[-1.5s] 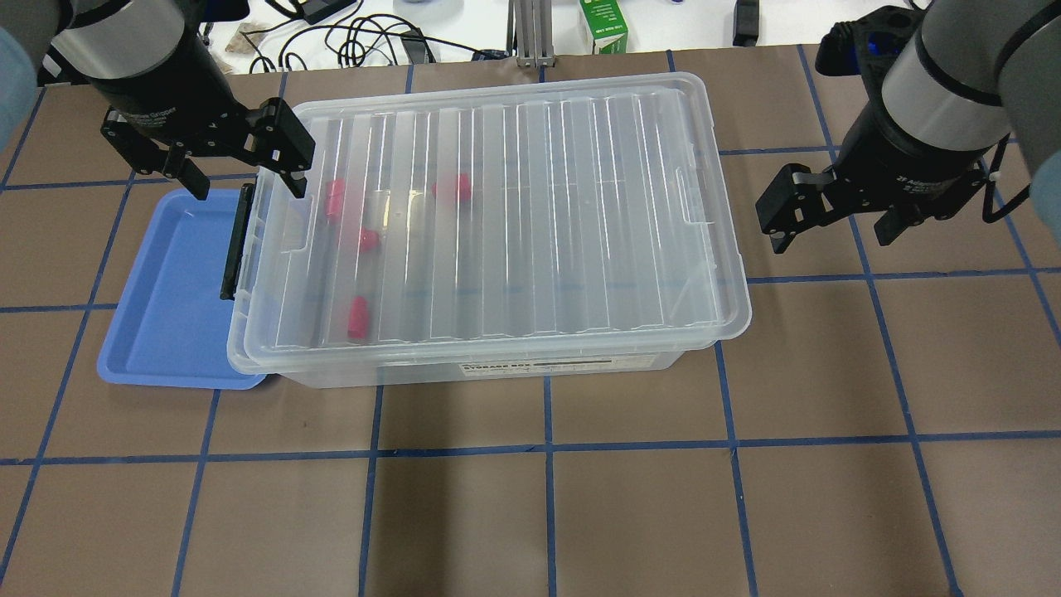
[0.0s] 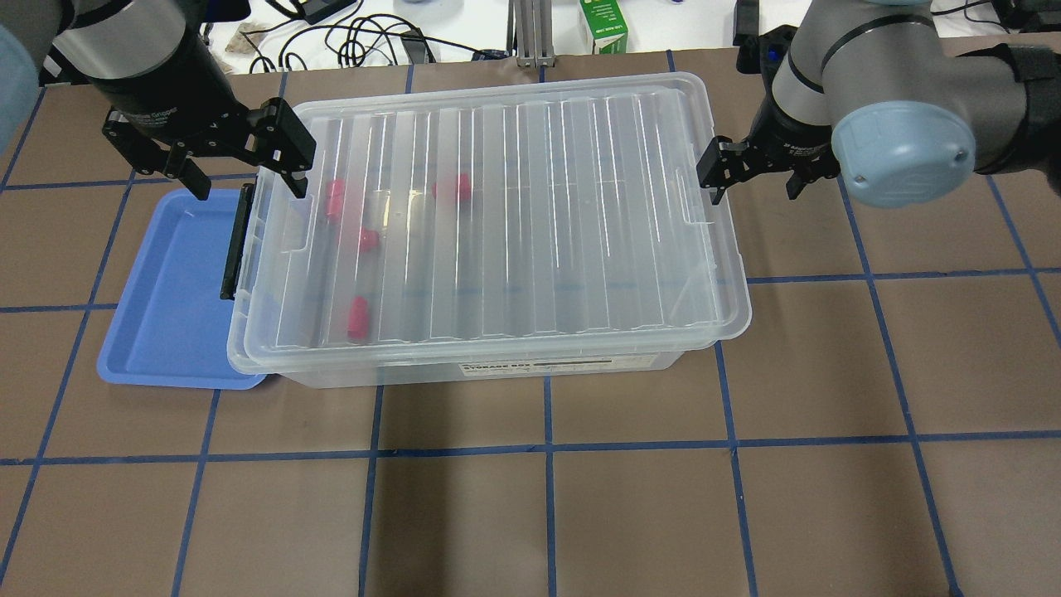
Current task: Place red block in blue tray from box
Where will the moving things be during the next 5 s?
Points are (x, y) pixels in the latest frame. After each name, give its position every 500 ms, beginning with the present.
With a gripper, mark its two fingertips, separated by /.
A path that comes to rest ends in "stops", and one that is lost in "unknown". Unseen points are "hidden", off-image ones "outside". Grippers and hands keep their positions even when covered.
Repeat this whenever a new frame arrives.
clear plastic lid: (494, 214) (494, 214) (494, 214) (508, 213) (522, 212) (546, 210) (563, 209) (569, 208) (589, 207) (603, 207) (622, 207)
robot's right gripper: (716, 197)/(786, 193) (705, 198)/(771, 194) (706, 199)/(772, 196) (715, 200)/(782, 196) (738, 196)/(805, 193) (757, 189)/(826, 187) (773, 183)/(843, 182) (786, 183)/(856, 182) (799, 183)/(870, 181) (809, 184)/(881, 181) (832, 186)/(904, 180)

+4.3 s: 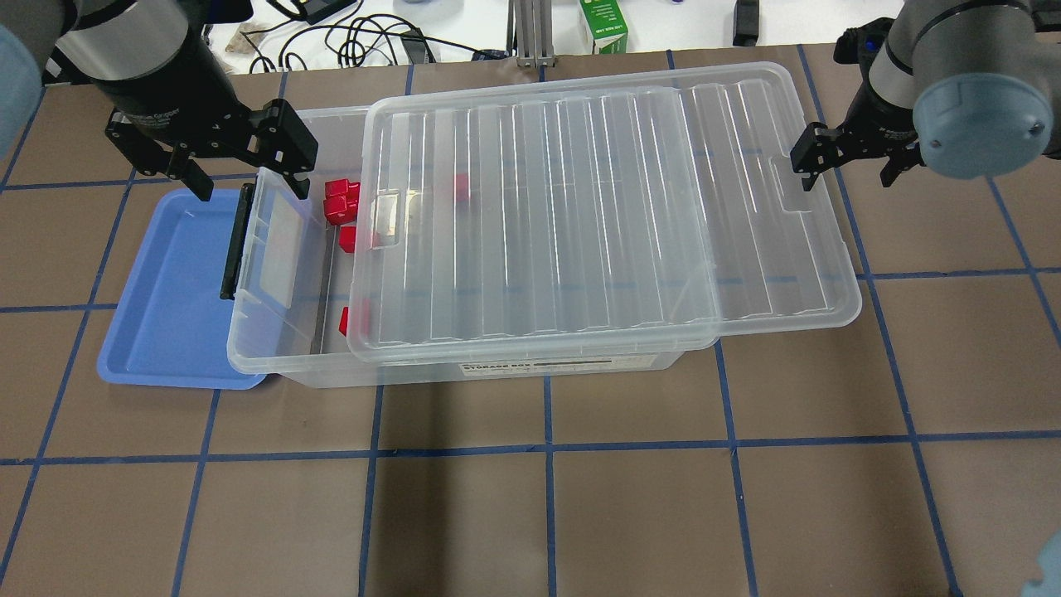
clear plastic lid: (595, 207) (614, 207) (629, 207) (639, 207) stops
robot's left gripper: (214, 193)/(302, 191) (214, 193)/(303, 191) (215, 194)/(303, 191) (221, 205)/(307, 203) (244, 218)/(324, 217) (268, 251)/(341, 252) (293, 274)/(360, 277) (304, 291)/(368, 293) (314, 300)/(376, 302) (319, 306)/(380, 308) (324, 309)/(383, 311)
robot's right gripper: (804, 184)/(875, 181) (823, 185)/(895, 181) (840, 186)/(912, 179) (854, 188)/(927, 179) (857, 183)/(931, 176) (877, 174)/(963, 172) (853, 199)/(948, 199) (821, 207)/(917, 208) (821, 200)/(919, 203) (825, 202)/(925, 204) (808, 202)/(906, 208)

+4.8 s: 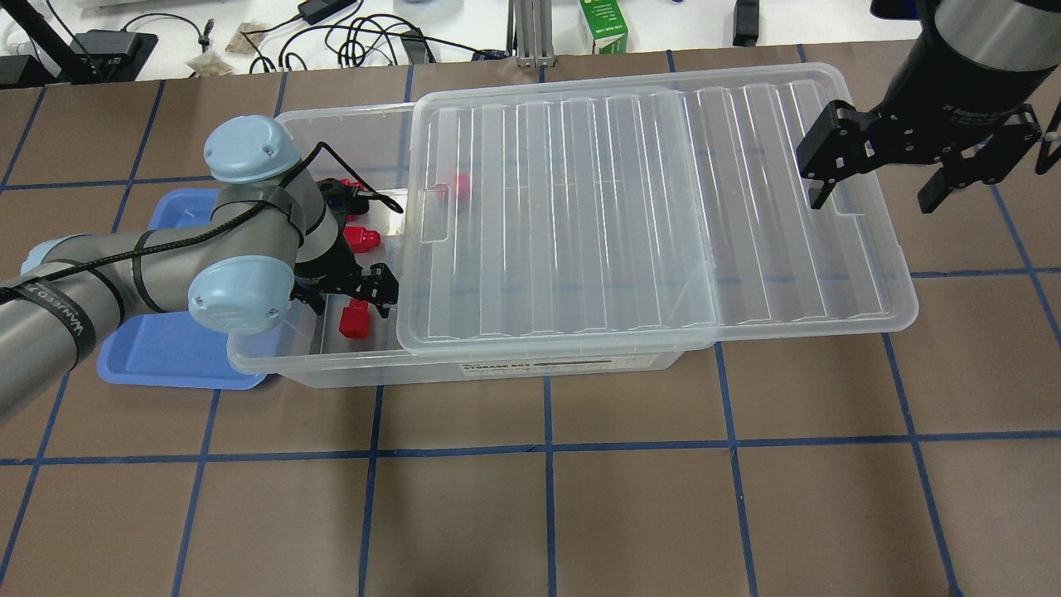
red block: (355, 318) (355, 318) (355, 318) (356, 318) (353, 311) (340, 285) (299, 240) (244, 243) (194, 253) (160, 268) (180, 286)
robot's left gripper: (323, 308)/(382, 310) (326, 313)/(384, 315) (329, 322)/(385, 323) (340, 329)/(380, 330) (348, 328)/(369, 329) (331, 295)/(354, 295) (286, 249)/(312, 249) (196, 242)/(221, 245) (124, 257)/(144, 262) (149, 290)/(166, 295) (158, 296)/(188, 303)
robot's right gripper: (816, 203)/(915, 207) (805, 202)/(902, 208) (802, 202)/(899, 209) (804, 203)/(901, 210) (803, 214)/(899, 220) (806, 208)/(904, 214) (811, 208)/(909, 214) (810, 208)/(909, 213) (798, 213)/(897, 217) stops

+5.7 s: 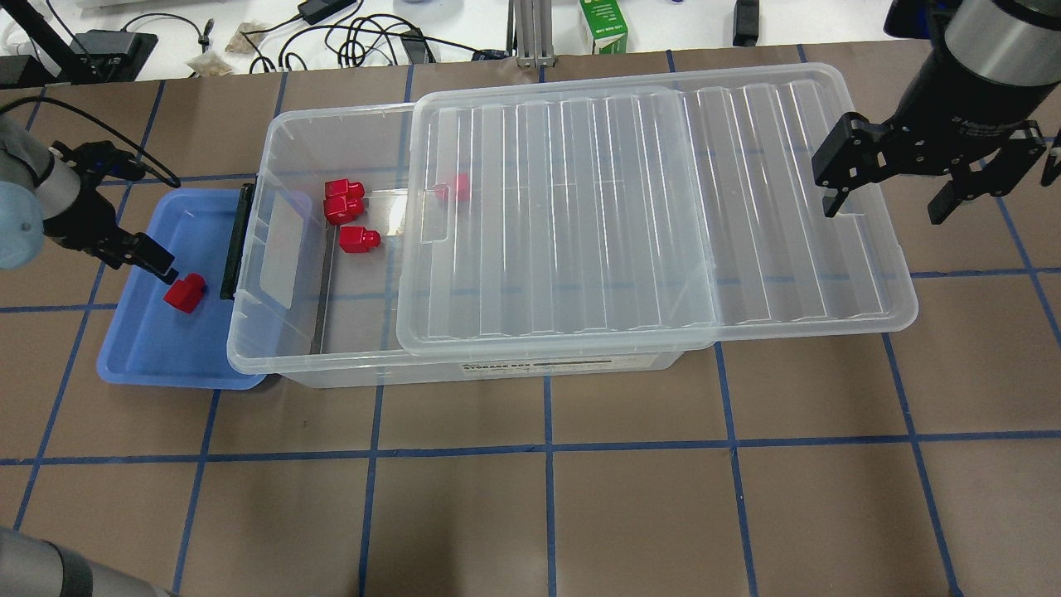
clear plastic lid: (647, 206) (647, 206) (647, 206) (647, 206) (647, 206) (636, 206) (609, 207) (573, 209) (539, 211) (519, 212) (508, 213)
robot's left gripper: (110, 250)/(162, 264) (128, 204)/(194, 213) (195, 192)/(270, 197) (243, 197)/(321, 203) (245, 195)/(323, 200) (236, 194)/(315, 195) stops
robot's right gripper: (832, 210)/(927, 218) (881, 199)/(972, 207) (908, 188)/(992, 186) (907, 197)/(984, 195) (892, 206)/(965, 201) (870, 205)/(940, 197) (839, 205)/(907, 193) (808, 206)/(875, 192) (777, 206)/(844, 194) (756, 208)/(823, 197) (743, 210)/(810, 198)

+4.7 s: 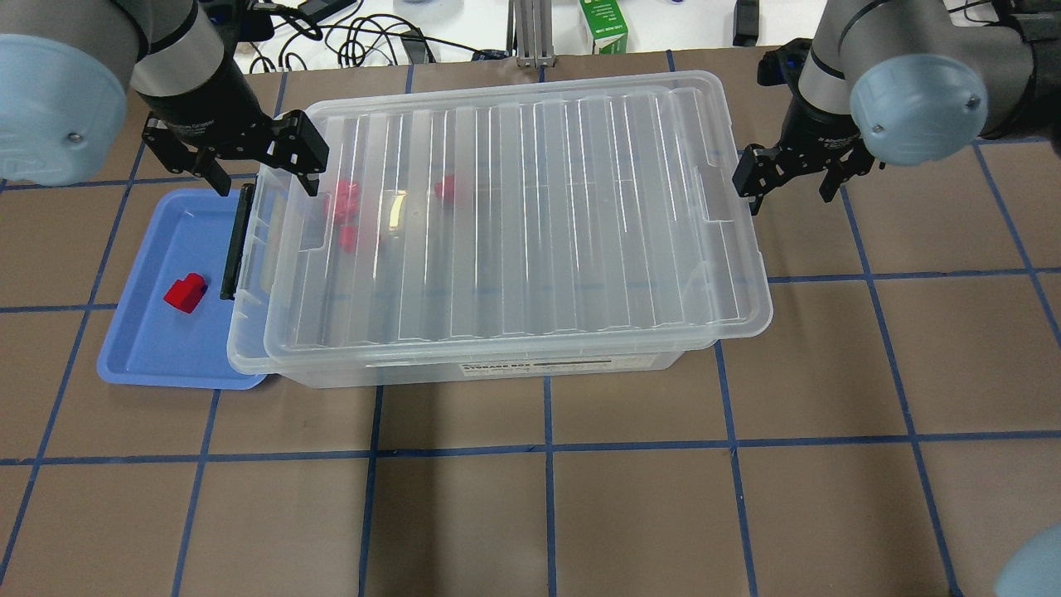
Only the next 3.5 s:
robot's right gripper: (751, 208)/(818, 197) (740, 211)/(806, 199) (741, 203)/(808, 191) (765, 173)/(841, 160) (779, 176)/(871, 164) (736, 188)/(829, 179) (747, 173)/(843, 166) (763, 177)/(859, 172)

